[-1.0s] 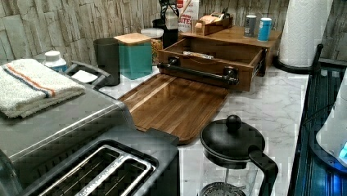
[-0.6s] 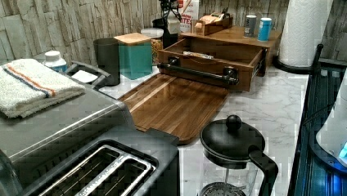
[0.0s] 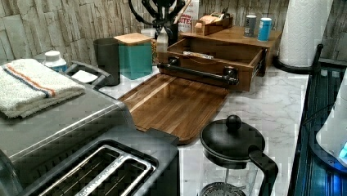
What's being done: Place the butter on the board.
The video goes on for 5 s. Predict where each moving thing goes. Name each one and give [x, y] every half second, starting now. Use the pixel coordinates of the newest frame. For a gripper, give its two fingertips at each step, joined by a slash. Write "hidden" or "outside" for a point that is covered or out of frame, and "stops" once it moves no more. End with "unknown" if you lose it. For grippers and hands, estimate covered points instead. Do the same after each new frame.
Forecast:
stick of butter: [162, 41] [173, 67] [171, 80] [168, 93] [165, 106] [173, 113] [181, 119] stops
black two-finger gripper: [157, 38]/[169, 38] [167, 65]/[181, 65] [164, 78]/[178, 79] [162, 91]/[175, 92] [159, 103]/[173, 105] [165, 112]/[181, 113] [170, 120]/[190, 121] [164, 120]/[198, 120] [160, 116]/[194, 116] [159, 116]/[193, 116] [156, 116]/[190, 116]

